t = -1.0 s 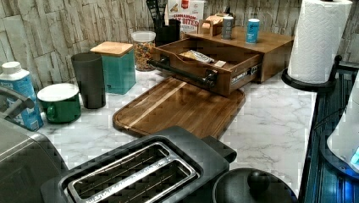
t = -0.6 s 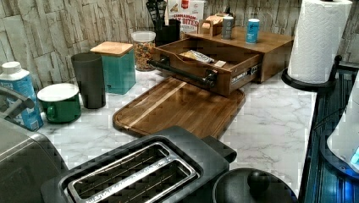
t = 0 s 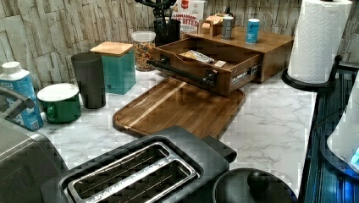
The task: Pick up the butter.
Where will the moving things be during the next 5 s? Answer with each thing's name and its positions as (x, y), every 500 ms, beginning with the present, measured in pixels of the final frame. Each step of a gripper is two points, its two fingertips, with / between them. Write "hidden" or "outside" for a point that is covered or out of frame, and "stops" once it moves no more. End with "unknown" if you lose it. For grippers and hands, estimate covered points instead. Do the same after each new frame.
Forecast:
small wrapped butter stick: (219, 67) (219, 67) (219, 67) (219, 67) (219, 67) (219, 67) (219, 67) (219, 67) (215, 67) (221, 65) (212, 46)
black robot gripper: (159, 33)/(168, 31) (173, 25)/(183, 27) (183, 30)/(198, 33) (193, 37)/(213, 40) (200, 45)/(225, 49) (204, 54)/(231, 58) (205, 59)/(229, 63) (204, 64)/(226, 68) (210, 66)/(220, 68) (218, 61)/(229, 63) (210, 40)/(220, 43)

